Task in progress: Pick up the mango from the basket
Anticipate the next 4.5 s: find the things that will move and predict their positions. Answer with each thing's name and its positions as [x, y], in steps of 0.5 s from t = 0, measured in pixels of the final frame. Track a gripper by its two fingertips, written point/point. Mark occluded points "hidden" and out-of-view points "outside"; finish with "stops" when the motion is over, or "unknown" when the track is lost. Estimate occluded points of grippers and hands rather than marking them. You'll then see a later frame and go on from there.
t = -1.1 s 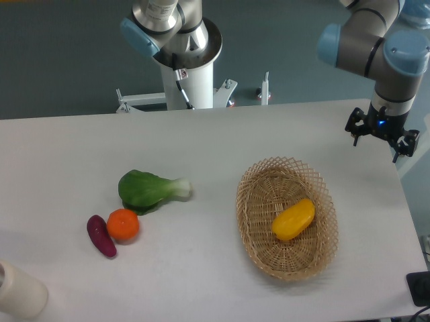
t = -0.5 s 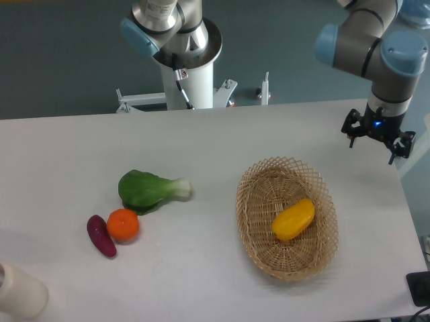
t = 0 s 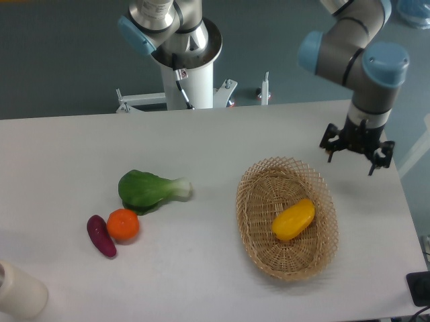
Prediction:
yellow mango: [294, 219] [294, 219] [294, 219] [294, 219] [290, 221] [287, 218] [303, 208] [320, 196] [344, 178] [361, 166]
gripper: [370, 171]/[332, 159] [341, 193]/[304, 181] [315, 212]/[280, 198] [307, 223]/[273, 207] [303, 228]/[270, 213] [292, 227]/[276, 220] [303, 222]/[287, 215] [327, 202]/[310, 197] [353, 186]/[335, 179] [370, 175]/[351, 168]

